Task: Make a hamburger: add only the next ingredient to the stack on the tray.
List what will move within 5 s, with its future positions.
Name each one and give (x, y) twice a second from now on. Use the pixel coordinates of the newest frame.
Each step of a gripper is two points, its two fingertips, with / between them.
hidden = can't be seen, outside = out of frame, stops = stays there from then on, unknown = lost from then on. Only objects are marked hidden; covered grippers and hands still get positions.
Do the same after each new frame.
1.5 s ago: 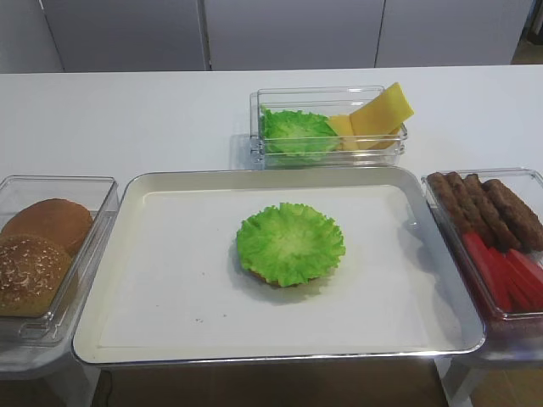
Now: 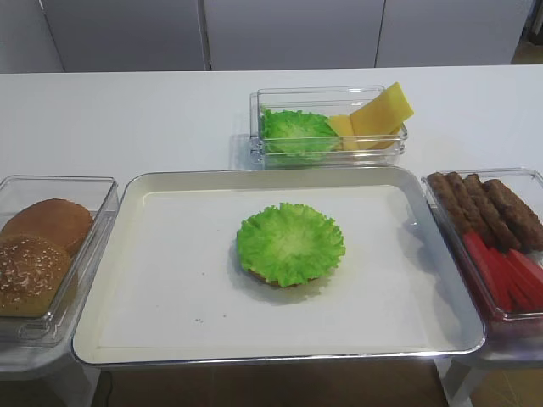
red tomato slice: (487, 271) (487, 271) (487, 271) (487, 271) (487, 272) (488, 272) (489, 272) (492, 264) (500, 165) (431, 138) (332, 188)
robot's right gripper: outside outside outside outside (477, 254)/(522, 244) (462, 266)/(493, 258) (476, 263)/(487, 260) (485, 251)/(492, 249) (506, 140)/(513, 138) (426, 118)/(432, 116) (323, 175)/(328, 172)

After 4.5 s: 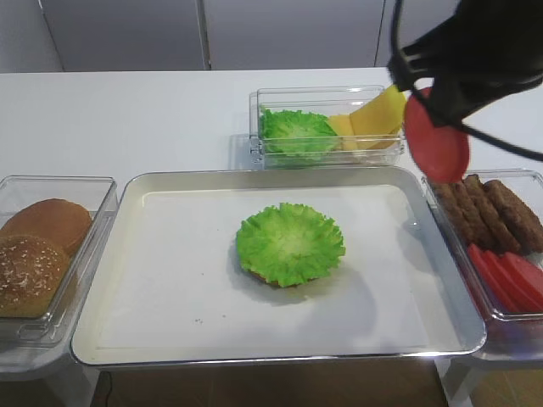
red tomato slice: (436, 136) (333, 187) (313, 203) (310, 213) (305, 220) (292, 237) (288, 242) stops
robot's right gripper: (433, 116)/(439, 114) (324, 174)/(329, 171) (305, 185)/(310, 182) (302, 194)/(306, 191) (291, 214)/(317, 192) (278, 241)/(327, 204) (350, 178)/(402, 165) outside outside stops

